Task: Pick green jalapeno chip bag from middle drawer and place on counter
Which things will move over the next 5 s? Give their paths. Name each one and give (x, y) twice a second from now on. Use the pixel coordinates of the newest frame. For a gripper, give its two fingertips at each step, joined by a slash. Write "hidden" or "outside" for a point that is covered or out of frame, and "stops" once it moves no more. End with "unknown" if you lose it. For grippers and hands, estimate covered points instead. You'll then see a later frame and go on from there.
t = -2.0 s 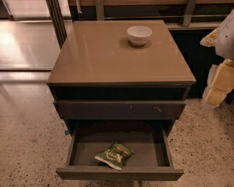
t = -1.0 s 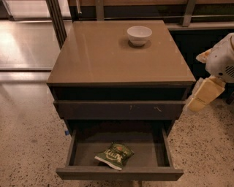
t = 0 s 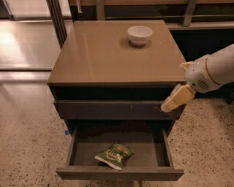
robot gripper: (163, 109)/(180, 66) (154, 116)/(177, 78) (147, 123)/(171, 90) (140, 130)/(165, 101) (133, 138)/(158, 112) (126, 143)/(149, 119) (120, 148)/(141, 125) (115, 150)/(137, 129) (111, 153)/(133, 133) (108, 155)/(130, 136) (106, 154)/(127, 137)

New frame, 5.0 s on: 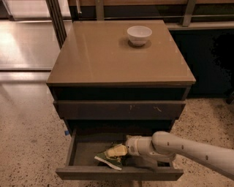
green jalapeno chip bag: (115, 156) (115, 156) (115, 156) (115, 155) (114, 155) (113, 154) (113, 153) (112, 151) (117, 145) (125, 137) (128, 134)
robot gripper: (106, 154)/(127, 137) (104, 156)/(125, 138) (102, 157)/(123, 140) (104, 160)/(122, 143) (106, 162)/(122, 145) (108, 159)/(116, 151) (110, 157)/(115, 153) (114, 154)/(118, 149) (121, 149)/(125, 143) (130, 143)/(134, 137) (133, 141)/(137, 135)

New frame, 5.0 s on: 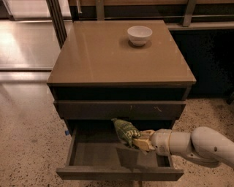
green jalapeno chip bag: (128, 134) (126, 132) (122, 118) (116, 99) (114, 83) (115, 71) (117, 61) (119, 55) (121, 52) (121, 50) (121, 57)
robot gripper: (133, 141)/(137, 135) (132, 139)/(136, 132) (128, 125)/(133, 117) (125, 107)/(130, 97) (124, 90)/(129, 80) (124, 78)/(129, 67) (125, 68)/(130, 57) (125, 61)/(130, 52) (126, 57)/(131, 49) (126, 55)/(131, 47) (121, 63)/(139, 41)

